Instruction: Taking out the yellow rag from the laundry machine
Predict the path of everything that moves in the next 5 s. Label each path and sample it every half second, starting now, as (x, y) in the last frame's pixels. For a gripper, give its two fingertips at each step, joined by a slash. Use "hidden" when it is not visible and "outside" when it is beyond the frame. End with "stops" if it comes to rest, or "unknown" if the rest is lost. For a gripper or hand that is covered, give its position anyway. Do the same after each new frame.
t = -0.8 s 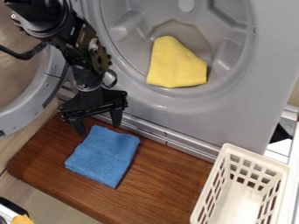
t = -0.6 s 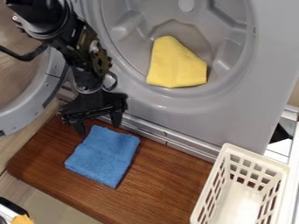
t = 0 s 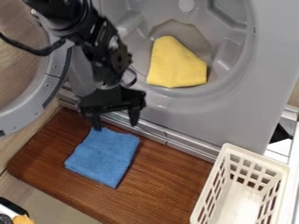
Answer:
yellow rag: (174, 65) (174, 65) (176, 64) (182, 61) (185, 60) (184, 63) (175, 73) (160, 98) (143, 143) (140, 173) (144, 184)
black robot gripper: (98, 130)/(134, 125) (118, 101)/(152, 95) (140, 91)/(172, 85) (156, 84)/(184, 79) (162, 81)/(173, 79) (161, 83)/(169, 82) (149, 88)/(157, 86) (130, 108)/(139, 107) (116, 140)/(126, 139) (116, 164)/(132, 163) (116, 181)/(143, 181)

